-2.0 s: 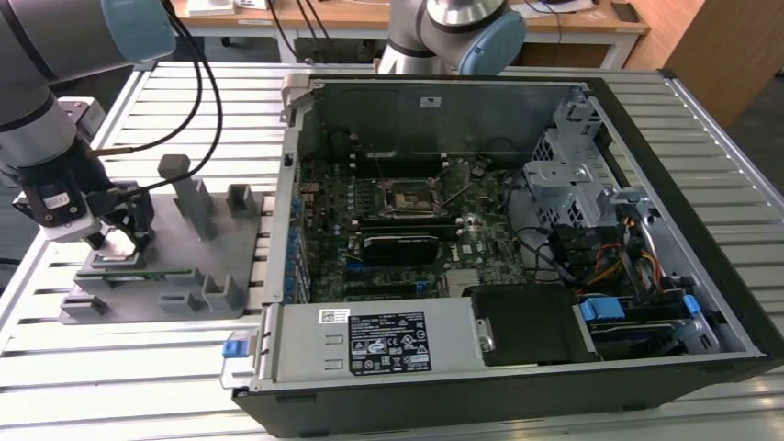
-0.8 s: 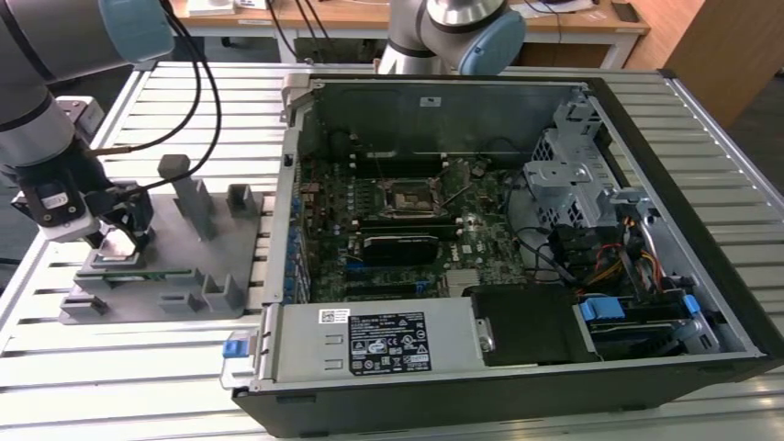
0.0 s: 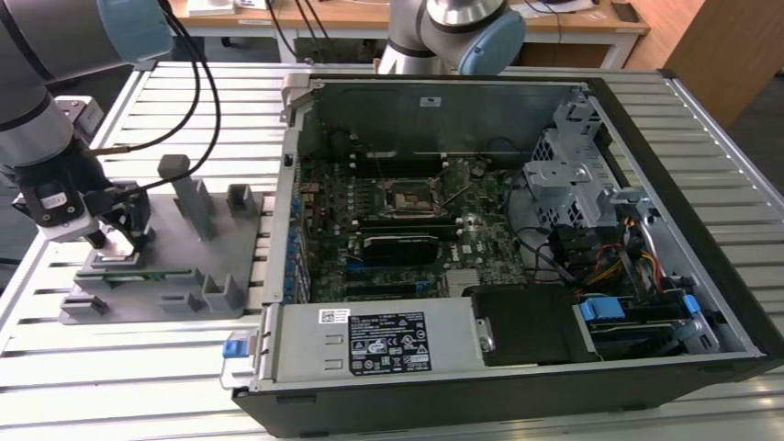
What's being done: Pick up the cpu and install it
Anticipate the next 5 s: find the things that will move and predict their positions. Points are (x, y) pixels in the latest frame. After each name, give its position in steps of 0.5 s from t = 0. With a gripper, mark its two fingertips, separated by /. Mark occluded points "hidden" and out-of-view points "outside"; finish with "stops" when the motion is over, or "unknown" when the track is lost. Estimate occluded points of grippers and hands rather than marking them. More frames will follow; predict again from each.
square silver CPU: (119, 245) (116, 241) (108, 233) (100, 224) (94, 218) (88, 211) (84, 206) (79, 201) (73, 194) (66, 186) (59, 177)
gripper: (141, 248)/(107, 248) (139, 245)/(105, 246) (133, 238)/(98, 238) (126, 228)/(90, 228) (117, 216)/(79, 216) (112, 210)/(74, 210) (111, 209)/(73, 209) (108, 204)/(69, 204) (104, 198)/(65, 198) (100, 191)/(60, 191) (94, 182)/(52, 182)

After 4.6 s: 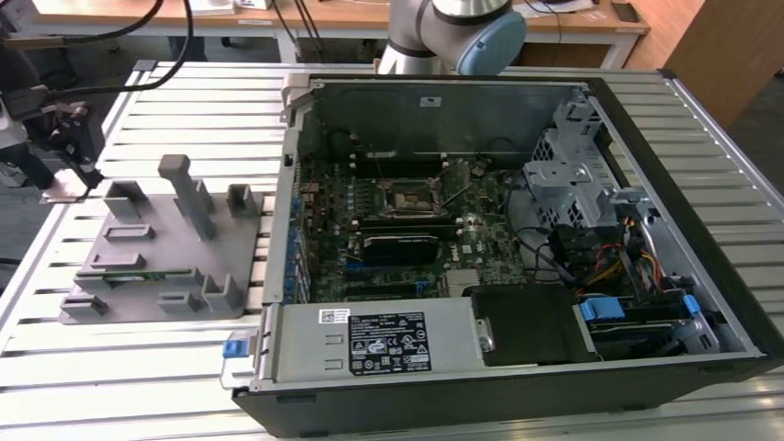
square silver CPU: (65, 185) (57, 176) (49, 166) (41, 157) (33, 148) (31, 140) (29, 132) (27, 124) (41, 122) (59, 121) (77, 121)
gripper: (98, 189)/(58, 189) (92, 180)/(51, 180) (86, 170)/(44, 170) (82, 163)/(39, 163) (75, 152)/(31, 153) (68, 139)/(22, 139) (61, 128)/(14, 128) (67, 128)/(21, 127) (83, 127)/(37, 127) (98, 126)/(52, 126) (116, 125)/(71, 125)

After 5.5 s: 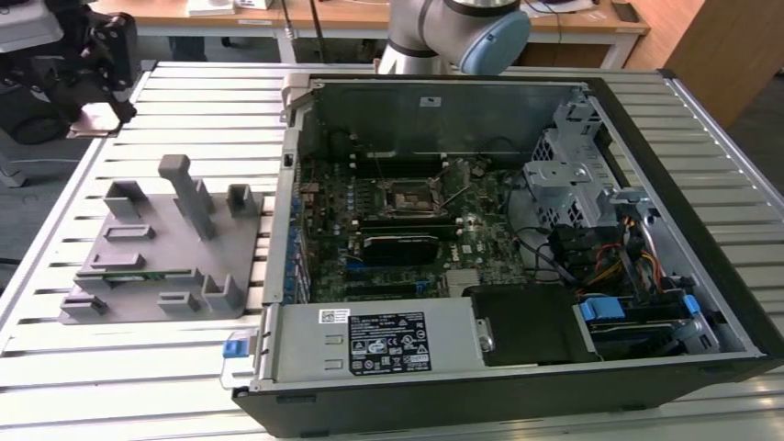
square silver CPU: (94, 120) (111, 119) (128, 119) (143, 119) (159, 119) (176, 118) (194, 118) (208, 118) (222, 118) (234, 118) (246, 118)
gripper: (132, 125)/(87, 125) (146, 124)/(102, 124) (161, 124)/(117, 124) (176, 123)/(132, 123) (192, 123)/(148, 123) (208, 123)/(165, 123) (223, 123)/(181, 123) (236, 123)/(193, 123) (253, 122)/(211, 122) (263, 122)/(220, 122) (272, 122)/(230, 122)

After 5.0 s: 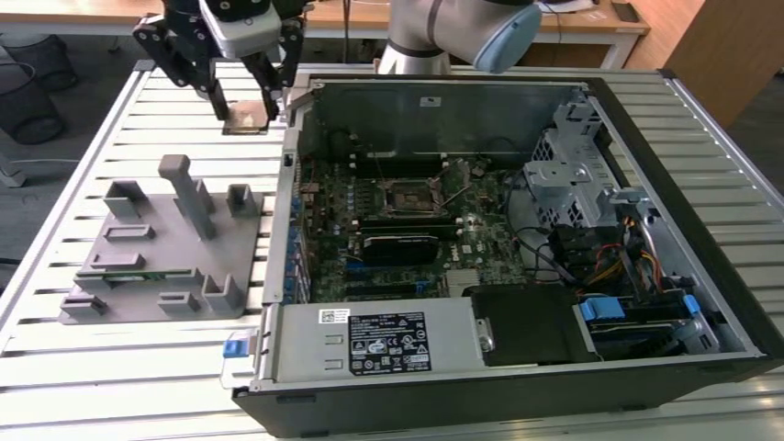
square silver CPU: (246, 118) (257, 118) (269, 117) (283, 117) (298, 116) (312, 116) (326, 116) (341, 116) (354, 116) (367, 115) (378, 114)
gripper: (272, 122)/(230, 122) (281, 122)/(239, 122) (294, 122)/(252, 122) (308, 122)/(267, 121) (321, 122)/(280, 121) (334, 121)/(293, 121) (348, 121)/(308, 121) (362, 120)/(322, 120) (377, 120)/(337, 120) (389, 120)/(349, 120) (397, 118)/(358, 118)

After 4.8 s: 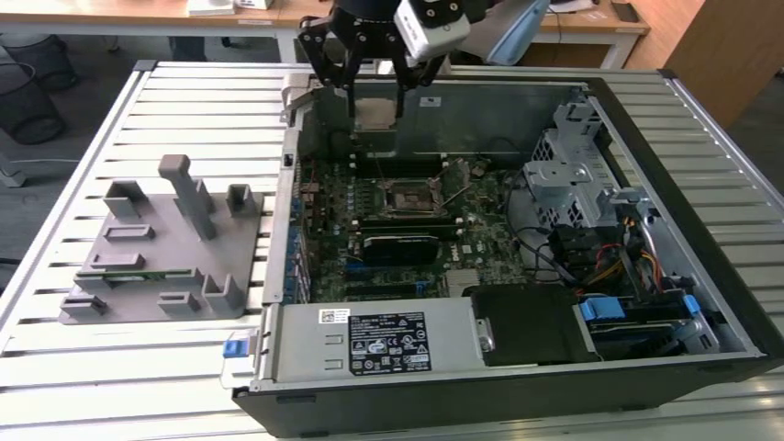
square silver CPU: (375, 115) (383, 112) (392, 109) (400, 108) (406, 108) stops
gripper: (394, 119)/(355, 119) (402, 115)/(363, 115) (410, 113)/(372, 113) (419, 112)/(381, 112) (425, 112)/(387, 112) (426, 112)/(388, 112) stops

